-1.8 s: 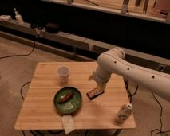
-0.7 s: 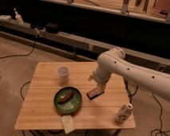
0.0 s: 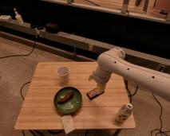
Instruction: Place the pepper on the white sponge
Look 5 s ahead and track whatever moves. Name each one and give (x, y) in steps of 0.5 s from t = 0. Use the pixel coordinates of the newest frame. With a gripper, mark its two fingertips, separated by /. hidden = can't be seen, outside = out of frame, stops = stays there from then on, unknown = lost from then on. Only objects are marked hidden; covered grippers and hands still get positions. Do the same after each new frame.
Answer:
robot's right gripper: (99, 93)/(90, 80) (99, 93)/(90, 80) (98, 93)/(89, 79) (88, 91)/(78, 79) (84, 90)/(73, 81) (82, 90)/(71, 81) (77, 91)/(66, 82) (75, 92)/(64, 84) (71, 94)/(59, 87) (72, 98)/(61, 91) (73, 100)/(63, 92)

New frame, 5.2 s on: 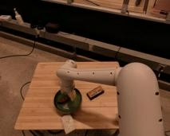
dark red pepper: (66, 97) (66, 98) (66, 99) (65, 98) (62, 97) (64, 99) (66, 101) (66, 101) (68, 100) stops
robot's right gripper: (73, 101)/(62, 93) (75, 101)/(65, 93) (74, 101)/(66, 94) (73, 100)/(68, 96) (72, 99)/(68, 96) (71, 97)/(67, 94) (75, 101)/(64, 94) (81, 103)/(65, 94) (82, 99)/(66, 93) (82, 98)/(66, 93) (80, 95)/(63, 92)

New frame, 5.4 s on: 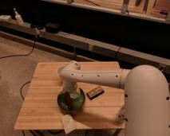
dark red pepper: (69, 100) (69, 101) (70, 101) (70, 101) (66, 99) (59, 104) (59, 106) (64, 117) (69, 122) (72, 126) (73, 124)
robot's right gripper: (78, 96)/(61, 95) (76, 99)/(64, 99) (76, 100)/(66, 100) (71, 99)/(70, 99) (69, 97)/(68, 96) (65, 101)/(65, 100) (66, 102)/(65, 101) (72, 115)/(71, 114) (76, 124)/(75, 123) (80, 123)/(79, 122) (80, 121)/(80, 120)

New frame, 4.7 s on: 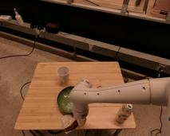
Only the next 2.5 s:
dark red pepper: (72, 126) (74, 122) (72, 119) (70, 120) (67, 120) (65, 120)
robot's right gripper: (79, 123)/(78, 122) (81, 120)/(80, 118) (79, 116)/(78, 115) (74, 117)/(74, 116) (75, 120)/(70, 113) (75, 124)/(66, 111)

